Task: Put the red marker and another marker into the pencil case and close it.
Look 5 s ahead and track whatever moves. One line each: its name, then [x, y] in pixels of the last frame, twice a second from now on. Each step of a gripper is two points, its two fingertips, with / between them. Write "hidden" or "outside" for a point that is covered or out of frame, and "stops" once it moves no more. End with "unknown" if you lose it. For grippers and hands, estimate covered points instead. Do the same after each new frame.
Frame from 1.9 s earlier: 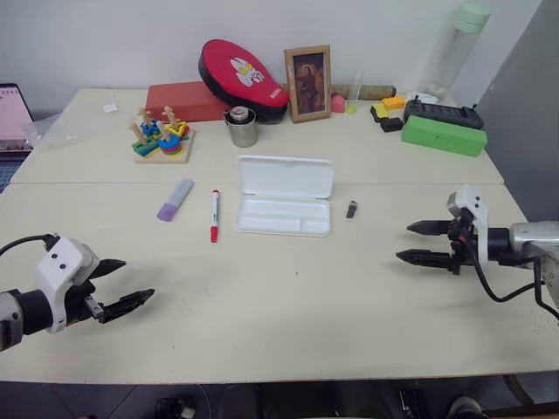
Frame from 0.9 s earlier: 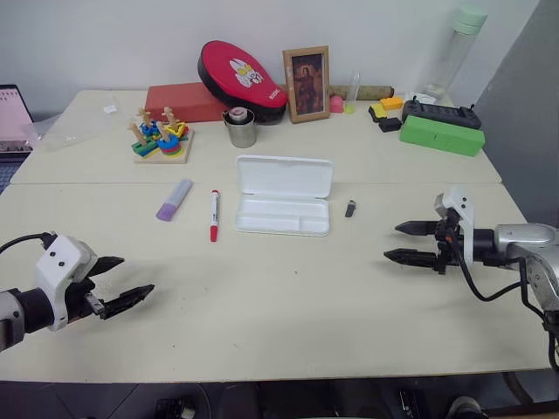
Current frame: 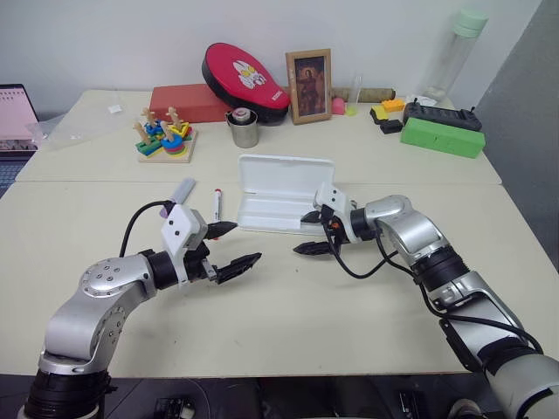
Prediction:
white plastic pencil case: [284, 196] [286, 197] [283, 221] [283, 236] stops
red and white marker: [215, 216] [215, 216] [215, 216] [215, 216] [216, 215] [216, 215] [218, 214] [228, 214] [261, 223] [277, 234] [277, 247]
left gripper: [238, 224]/[262, 254] [243, 219]/[268, 248] [231, 226]/[258, 252] [221, 229]/[248, 252] [215, 225]/[240, 242] [210, 221]/[232, 231] [209, 219]/[225, 225] [219, 220]/[227, 223] [251, 221]/[255, 231] [268, 227]/[269, 239] [271, 194]/[277, 223]
right gripper: [300, 220]/[293, 250] [300, 230]/[297, 244] [301, 257]/[299, 266] [303, 265]/[301, 274] [304, 230]/[297, 250] [306, 195]/[294, 226] [310, 171]/[294, 208] [321, 166]/[306, 203] [345, 156]/[334, 197] [351, 173]/[340, 215] [346, 181]/[333, 223]

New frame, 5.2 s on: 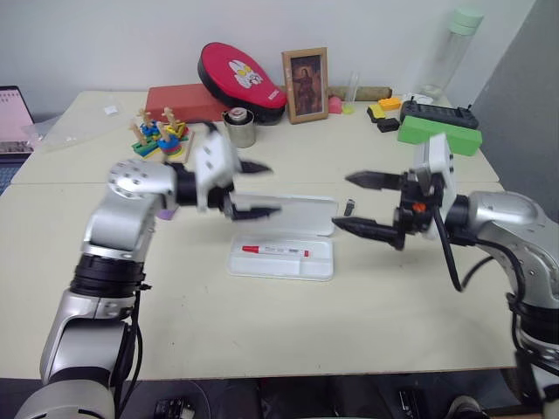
purple highlighter: [175, 200] [175, 200] [176, 199] [206, 196] [256, 190] [278, 239] [259, 263] [264, 264] stops
left gripper: [272, 169]/[281, 209] [216, 167]/[239, 194] [173, 199]/[199, 209] [193, 199]/[215, 209] [242, 190]/[255, 206] [265, 230]/[268, 250] [250, 251]/[249, 271] [259, 251]/[255, 278] [269, 199]/[280, 228] [280, 148]/[307, 177] [289, 149]/[315, 180]
right gripper: [344, 178]/[331, 220] [311, 152]/[295, 196] [277, 143]/[260, 190] [288, 147]/[274, 193] [319, 155]/[309, 201] [344, 172]/[336, 215] [344, 185]/[334, 229] [340, 190]/[330, 233] [344, 196]/[335, 222] [348, 203]/[339, 212] [347, 203]/[343, 213]

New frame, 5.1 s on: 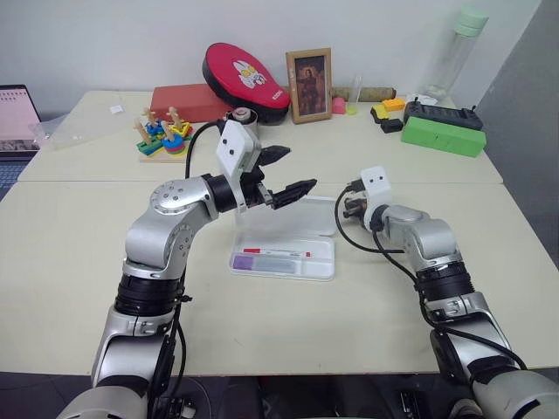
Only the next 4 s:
white plastic pencil case: [283, 237] [280, 237] [279, 237] [279, 237] [279, 237] [278, 242] [276, 256] stops
small black and grey USB stick: [351, 207] [319, 206] [306, 249] [307, 263] [308, 265] [308, 265] [308, 265] hidden hidden
left gripper: [291, 149]/[317, 181] [265, 192]/[280, 230] [254, 210]/[265, 252] [251, 204]/[263, 245] [230, 184]/[251, 219] [204, 172]/[232, 204] [205, 202]/[230, 236] [178, 204]/[207, 229] [162, 205]/[193, 225]
right gripper: [347, 203]/[343, 213] [314, 203]/[315, 210] [303, 245]/[302, 252] [302, 237]/[296, 263] [301, 198]/[293, 224] [293, 184]/[288, 189] [290, 239]/[287, 244] [332, 217]/[325, 231] [358, 204]/[348, 223]

